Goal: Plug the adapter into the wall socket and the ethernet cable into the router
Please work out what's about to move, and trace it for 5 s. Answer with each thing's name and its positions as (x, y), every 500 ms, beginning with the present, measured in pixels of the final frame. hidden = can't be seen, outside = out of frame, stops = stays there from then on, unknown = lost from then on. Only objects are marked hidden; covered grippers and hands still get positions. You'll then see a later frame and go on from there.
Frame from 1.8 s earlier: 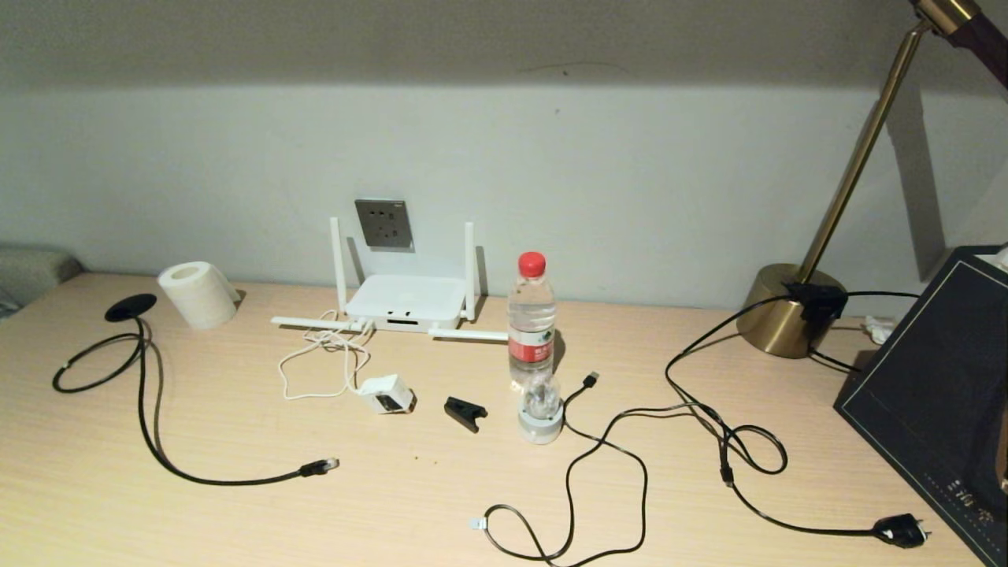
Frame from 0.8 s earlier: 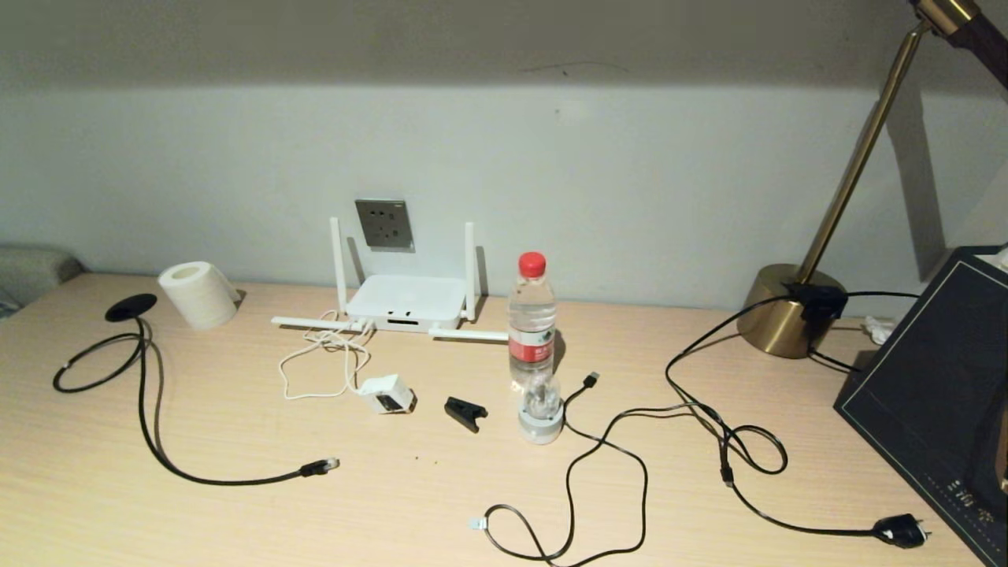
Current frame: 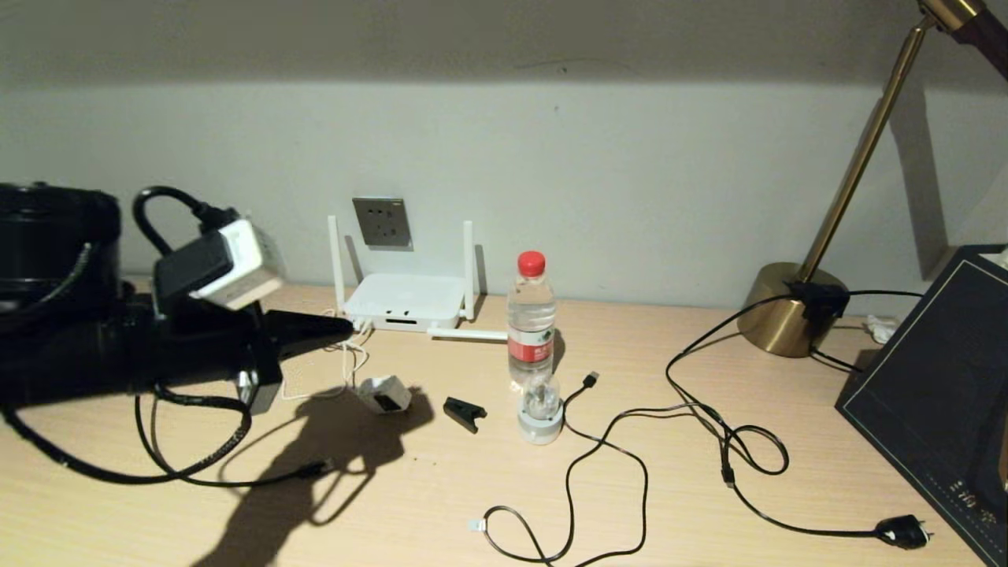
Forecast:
robot's left gripper: (333, 320) (366, 332) (368, 345) (371, 366) (403, 381) (400, 383) (397, 378) (400, 382) stops

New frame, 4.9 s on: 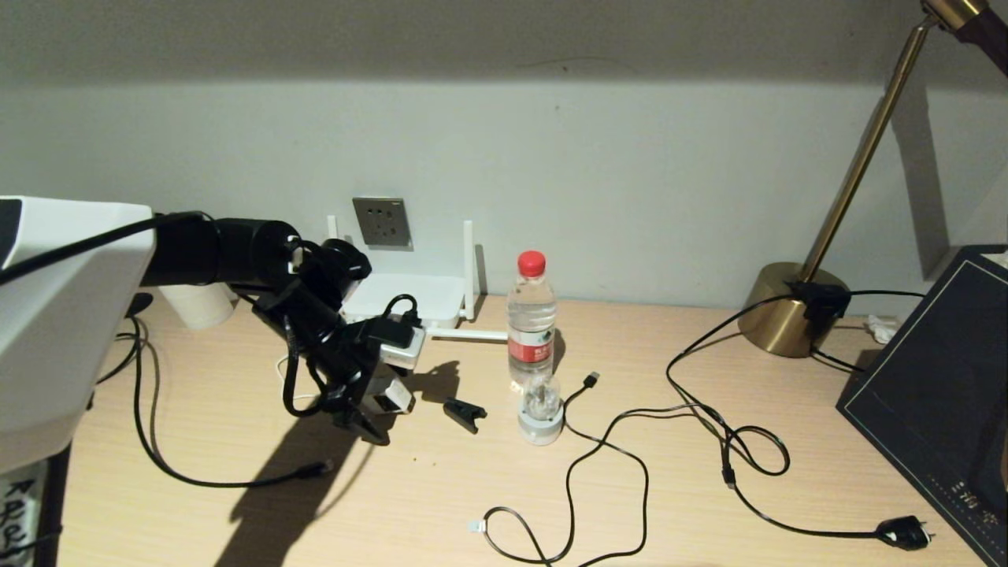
white power adapter: (386, 394) (386, 394) (384, 400) (362, 456) (311, 425) (335, 347) (329, 263) (344, 244) (367, 246) stops
robot's left gripper: (399, 387) (401, 388) (400, 390) (381, 440) (311, 414) (339, 335) (337, 250) (353, 223) (382, 230) (385, 226) (383, 221)

